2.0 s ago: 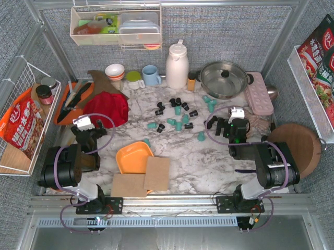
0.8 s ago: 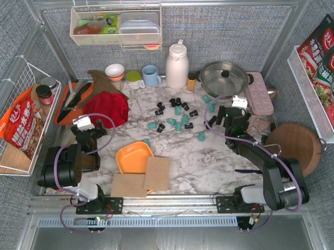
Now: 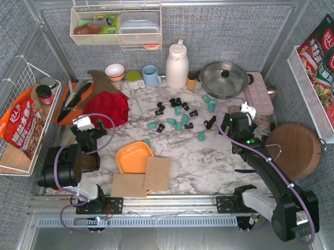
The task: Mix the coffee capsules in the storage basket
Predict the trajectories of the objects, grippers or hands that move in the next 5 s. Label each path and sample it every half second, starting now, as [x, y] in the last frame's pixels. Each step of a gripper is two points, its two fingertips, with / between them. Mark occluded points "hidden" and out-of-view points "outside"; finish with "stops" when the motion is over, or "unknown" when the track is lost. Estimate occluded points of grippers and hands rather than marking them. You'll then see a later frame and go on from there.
brown cardboard sheet: [157, 173] [157, 173] [157, 173] [157, 173] [157, 173] [157, 173] [157, 173] [157, 173] [156, 173] [157, 169] [174, 142]
robot's left gripper: [85, 126]/[101, 122] [85, 126]/[101, 122] [82, 118]/[100, 113] [77, 104]/[95, 96] [116, 115]/[131, 118] [129, 123]/[142, 129] [128, 123]/[141, 129] [128, 123]/[140, 129] [127, 123]/[140, 129] stops
robot's right gripper: [225, 127]/[243, 132] [207, 130]/[225, 131] [191, 136]/[208, 132] [182, 141]/[197, 133] [171, 155]/[182, 145] [163, 163]/[174, 153] [160, 164]/[170, 156] [157, 164]/[167, 158] [162, 161]/[165, 159] [163, 156]/[163, 156] [174, 138]/[174, 138]

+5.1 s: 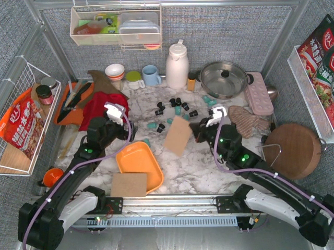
brown cardboard sheet: [178, 135] [224, 120] [236, 113] stops
brown cardboard sheet: [129, 185] [129, 185] [129, 185] [129, 185] [129, 185] [129, 185] [129, 185] [129, 185] [132, 181] [137, 175] [144, 169]
orange plastic basket: [139, 168] [139, 168] [139, 168] [139, 168] [139, 168] [139, 168] [139, 168] [139, 168] [139, 171] [142, 168] [147, 164]
robot's left gripper: [122, 120]/[138, 127] [113, 115]/[131, 117] [111, 116]/[129, 116] [106, 142]/[122, 133] [107, 160]/[122, 148] [110, 167]/[124, 155] [112, 167]/[125, 156] [111, 165]/[125, 154] [111, 161]/[124, 150] [112, 162]/[125, 151] [120, 155]/[132, 149]
robot's right gripper: [191, 123]/[191, 123] [244, 117]/[244, 117] [247, 102]/[251, 104] [231, 91]/[249, 98] [185, 138]/[199, 131] [154, 173]/[158, 156] [136, 184]/[137, 167] [135, 188]/[136, 172] [138, 185]/[139, 169] [145, 167]/[152, 153] [150, 151]/[163, 139]

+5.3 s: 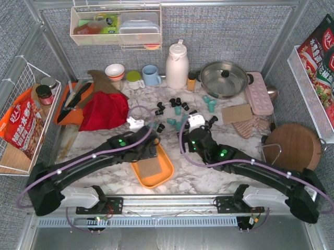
brown cardboard sheet: [148, 164] [149, 165] [149, 163] [146, 156] [158, 143] [172, 128] [186, 124] [232, 112] [232, 107] stops
robot's left gripper: [140, 155]/[156, 152] [145, 160]/[160, 159] [150, 161]/[153, 161] [150, 147]/[150, 147] [156, 139]/[156, 139] [176, 135]/[176, 135] [166, 132]/[178, 139] [133, 150]/[145, 148] [124, 162]/[137, 157] [124, 164]/[137, 159] [127, 165]/[137, 161]
robot's right gripper: [180, 141]/[196, 135] [193, 138]/[210, 136] [193, 137]/[210, 136] [190, 137]/[206, 134] [180, 130]/[195, 125] [173, 131]/[183, 128] [187, 126]/[187, 126] [235, 113]/[235, 113] [241, 103]/[246, 108] [246, 96]/[259, 107] [206, 119]/[222, 120]

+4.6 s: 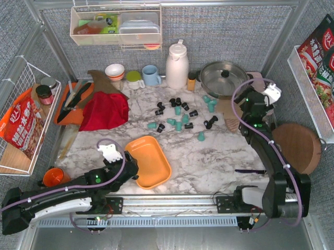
orange plastic basket: [148, 162] [148, 162] [140, 155] [135, 137] [134, 132] [139, 132] [141, 134] [138, 137] [136, 134] [134, 131] [133, 131]
teal coffee capsule: hidden hidden [152, 136] hidden [152, 139] [158, 138] [163, 138] [163, 139] hidden hidden hidden
teal coffee capsule: [152, 126] [152, 126] [152, 126] [152, 126] [153, 125] [160, 125] [164, 126] [164, 127] hidden hidden hidden
robot's left gripper: [124, 164]/[137, 160] [128, 164]/[137, 161] [127, 158]/[127, 158] [115, 128]/[115, 128] [120, 119]/[120, 119] [126, 122]/[126, 122] [128, 128]/[128, 128] [123, 134]/[123, 134] [121, 128]/[123, 127] [118, 126]/[121, 126] [116, 126]/[121, 127]
robot's right gripper: [243, 95]/[257, 105] [205, 121]/[222, 122] [202, 127]/[218, 127] [201, 128]/[217, 127] [200, 129]/[216, 128] [200, 129]/[215, 128] [198, 130]/[214, 129] [183, 138]/[197, 133] [167, 149]/[175, 137] [164, 146]/[167, 136] [164, 143]/[165, 135]

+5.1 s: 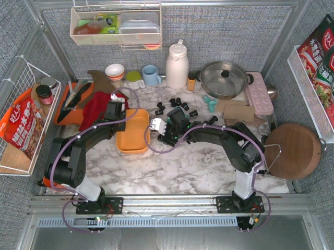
teal coffee capsule: hidden [163, 139] [167, 134] [175, 129] [177, 126] [178, 126] hidden hidden hidden [138, 122] hidden
robot's left gripper: [115, 126]/[123, 126] [109, 114]/[123, 113] [128, 101]/[143, 104] [151, 109]/[165, 115] [169, 115]/[178, 124] [176, 122]/[182, 129] [178, 124]/[181, 126] [138, 109]/[145, 109] [132, 119]/[139, 116] [131, 115]/[146, 111] [164, 125]/[176, 134]
robot's right gripper: [163, 143]/[165, 135] [163, 140]/[163, 138] [169, 138]/[170, 134] [177, 132]/[179, 129] [179, 129]/[181, 126] [179, 130]/[181, 126] [177, 133]/[183, 125] [190, 118]/[204, 113] [201, 129]/[212, 131] [198, 133]/[205, 135] [193, 127]/[197, 128]

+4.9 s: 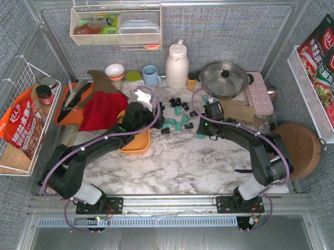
teal coffee capsule: [201, 135] [178, 133] [167, 132] [164, 132] hidden hidden hidden [137, 129] stops
black coffee capsule: [189, 126] hidden hidden hidden hidden hidden hidden [189, 126] [184, 127] [178, 128] [165, 131]
robot's left gripper: [152, 116]/[166, 119] [174, 134]/[180, 151] [170, 132]/[178, 148] [165, 124]/[176, 140] [171, 131]/[175, 141] [159, 120]/[167, 126] [133, 117]/[143, 118] [124, 118]/[141, 114] [130, 113]/[147, 113] [161, 125]/[172, 140] [167, 128]/[176, 143]
robot's right gripper: [198, 131]/[202, 132] [173, 129]/[177, 128] [166, 130]/[169, 128] [166, 133]/[169, 131] [164, 137]/[167, 135] [174, 127]/[186, 122] [188, 127]/[201, 123] [183, 125]/[194, 121] [186, 124]/[193, 122] [180, 123]/[187, 121] [168, 130]/[172, 127]

